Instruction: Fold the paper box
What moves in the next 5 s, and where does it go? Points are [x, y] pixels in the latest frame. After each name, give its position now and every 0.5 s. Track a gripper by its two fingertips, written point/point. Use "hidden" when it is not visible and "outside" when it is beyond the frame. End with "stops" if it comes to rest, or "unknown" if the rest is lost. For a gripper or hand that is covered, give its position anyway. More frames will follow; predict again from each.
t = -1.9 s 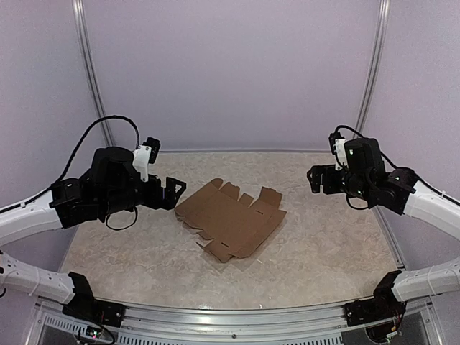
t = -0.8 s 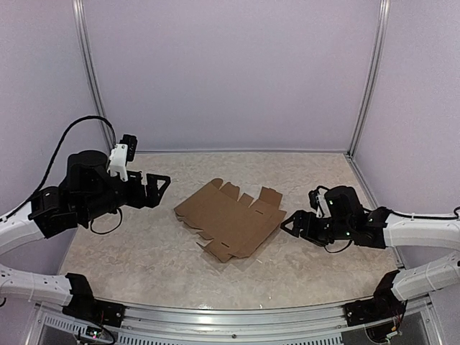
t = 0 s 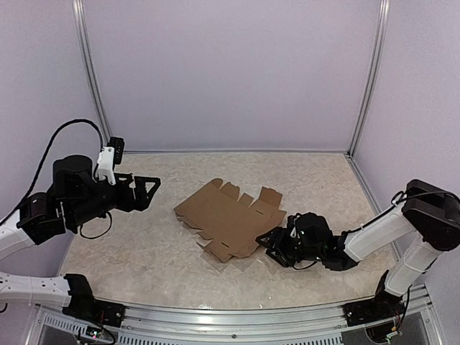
brown cardboard box: [231, 219] [231, 219] [226, 218] [220, 218] [214, 221] [217, 226] [223, 235] [230, 248] [227, 235] [227, 232] [221, 231]
robot's left gripper: [132, 178]/[159, 181] [129, 178]/[155, 182] [127, 180]/[153, 183] [127, 181]/[153, 185] [126, 179]/[153, 183] [133, 183]/[160, 188] [131, 182]/[157, 186] [133, 183]/[159, 187] [139, 189]/[166, 190] [168, 181]/[169, 181] [182, 183]/[182, 183]
robot's right gripper: [257, 239]/[266, 251] [250, 236]/[256, 245] [250, 240]/[250, 240] [246, 239]/[246, 239] [252, 230]/[252, 230] [259, 220]/[259, 220] [261, 216]/[261, 216] [257, 218]/[257, 218] [249, 199]/[249, 199] [248, 200]/[248, 200] [243, 201]/[243, 201]

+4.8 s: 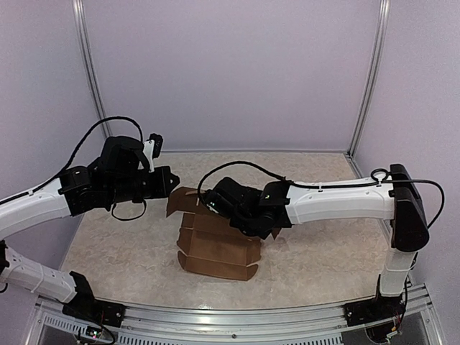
brown cardboard box: [222, 231] [218, 231] [209, 230] [204, 229] [213, 237] [214, 246] [215, 253] [217, 256] [219, 258] [224, 262] [228, 264]
robot's left gripper: [178, 180]/[178, 180] [188, 188]/[189, 188] [198, 192]/[198, 192] [200, 190]/[200, 190] [184, 193]/[184, 193] [174, 209]/[174, 209] [174, 225]/[174, 225] [178, 234]/[179, 234] [187, 243]/[187, 243] [193, 248]/[194, 248] [201, 249]/[202, 249]
robot's right gripper: [244, 201]/[244, 200] [242, 200]/[242, 200] [237, 203]/[237, 203] [236, 208]/[236, 208] [241, 210]/[241, 210] [238, 216]/[238, 216] [240, 222]/[240, 222] [240, 224]/[240, 224] [240, 224]/[241, 224] [244, 227]/[244, 227] [248, 232]/[248, 231]

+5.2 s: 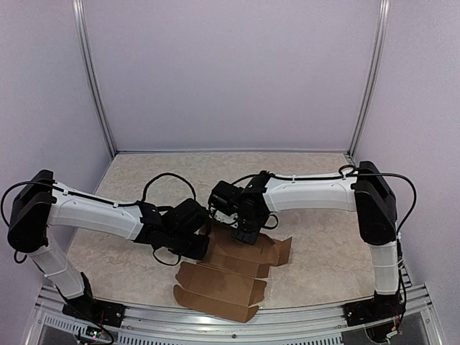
brown cardboard box: [229, 265] [232, 266] [228, 261] [228, 253] [229, 243] [230, 241] [231, 245] [232, 248] [233, 251] stops
robot's left gripper: [203, 251]/[203, 251] [208, 255]/[208, 255] [205, 251]/[205, 251] [185, 216]/[185, 216] [151, 209]/[152, 209] [167, 208]/[167, 208] [179, 215]/[179, 215] [186, 227]/[187, 227] [184, 230]/[187, 230] [175, 235]/[184, 236] [177, 238]/[186, 238]
robot's right gripper: [248, 232]/[248, 232] [250, 233]/[250, 233] [250, 230]/[250, 230] [251, 220]/[251, 219] [247, 208]/[247, 208] [239, 208]/[239, 208] [239, 216]/[239, 215] [241, 219]/[241, 219] stops

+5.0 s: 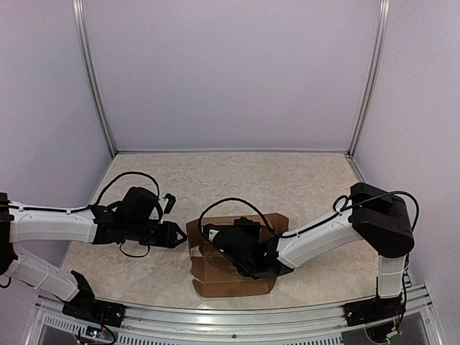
brown cardboard box: [234, 252] [235, 253] [234, 253] [234, 253] [234, 253] [234, 253] [235, 255] [236, 256] [236, 259] [234, 262] [234, 263]
robot's left gripper: [177, 237]/[186, 238] [180, 235]/[189, 236] [182, 235]/[191, 236] [182, 235]/[191, 235] [185, 234]/[193, 235] [184, 237]/[192, 238] [186, 238]/[195, 240] [185, 238]/[197, 240] [188, 240]/[201, 244] [189, 240]/[203, 245] [190, 242]/[203, 248]

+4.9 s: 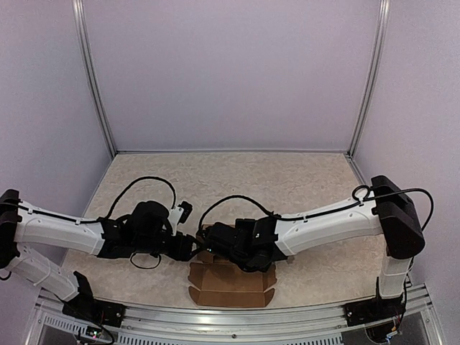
brown cardboard box: [234, 263] [233, 265] [231, 269] [229, 269] [229, 268] [233, 263] [238, 260] [242, 261] [244, 262] stops
robot's left gripper: [190, 242]/[203, 247] [192, 247]/[206, 252] [197, 248]/[207, 252] [198, 247]/[202, 249] [200, 244]/[201, 245] [206, 236]/[207, 236] [217, 227]/[218, 228] [222, 229]/[223, 229] [223, 228]/[223, 229] [219, 229]/[225, 234] [220, 232]/[226, 236]
robot's right gripper: [246, 228]/[246, 228] [245, 230]/[245, 230] [245, 235]/[246, 235] [241, 237]/[242, 235] [230, 245]/[238, 229] [226, 227]/[245, 205] [246, 201]/[259, 193] [239, 202]/[239, 202] [226, 211]/[226, 211] [224, 218]/[225, 218] [221, 221]/[221, 221]

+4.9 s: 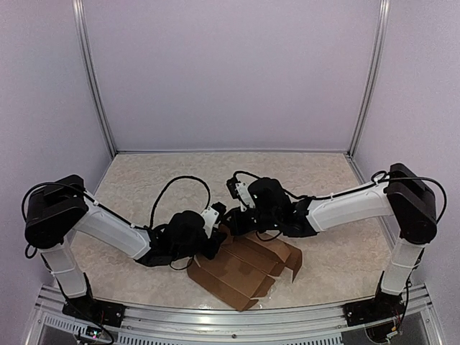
robot's left gripper: [220, 232]/[226, 236] [221, 233]/[225, 236] [223, 234]/[224, 235] [226, 235]/[227, 235] [228, 234]/[231, 236] [229, 231]/[235, 235] [233, 233]/[233, 233] [234, 230]/[235, 231] [236, 232]/[237, 233] stops
robot's right gripper: [221, 221]/[222, 221] [219, 224]/[219, 224] [223, 220]/[223, 220] [225, 218]/[225, 218] [226, 222]/[227, 222] [227, 222]/[227, 222] [232, 223]/[232, 222] [244, 222]/[246, 222] [245, 227]/[250, 225] stops

